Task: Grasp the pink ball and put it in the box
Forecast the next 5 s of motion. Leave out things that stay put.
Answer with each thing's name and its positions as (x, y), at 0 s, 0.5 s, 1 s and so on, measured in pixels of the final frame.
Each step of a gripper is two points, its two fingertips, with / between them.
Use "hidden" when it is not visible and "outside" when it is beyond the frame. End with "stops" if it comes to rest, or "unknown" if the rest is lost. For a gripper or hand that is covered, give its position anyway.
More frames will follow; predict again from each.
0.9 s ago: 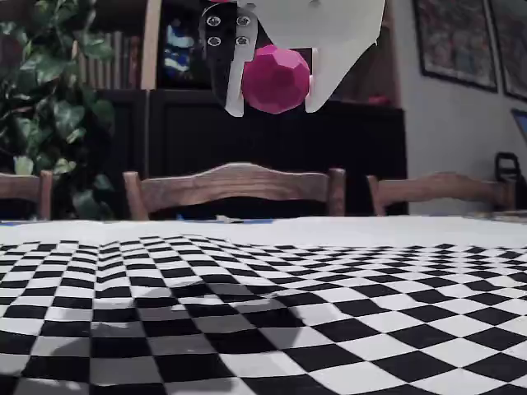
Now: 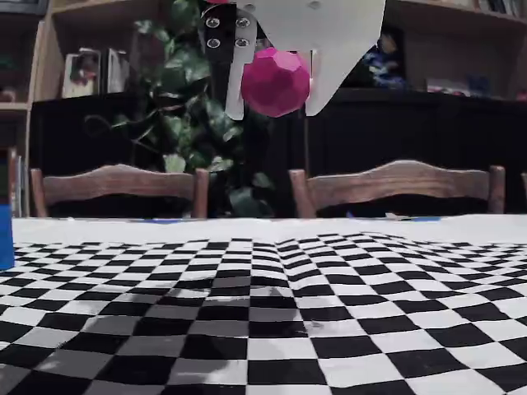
pink ball: (275, 81) (276, 83) (277, 85) (277, 95) (277, 107) (277, 117) (277, 126) (277, 135) (277, 144) (277, 152) (278, 159)
white robot gripper: (236, 117)/(312, 113) (237, 119)/(312, 115) (238, 121)/(313, 116) (239, 128)/(311, 124) (241, 138)/(309, 134) (243, 146)/(308, 142) (244, 153)/(306, 150) (246, 160)/(305, 157) (247, 167)/(305, 164) (248, 174)/(304, 172) (249, 181)/(304, 178)

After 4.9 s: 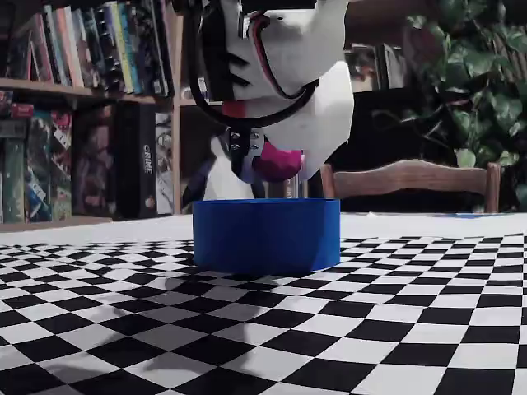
white robot gripper: (249, 180)/(304, 178) (249, 182)/(304, 180) (249, 184)/(304, 182) (249, 157)/(303, 161) (249, 130)/(302, 140) (249, 109)/(301, 123) outside outside outside (293, 212)/(306, 222) (294, 220)/(307, 232)

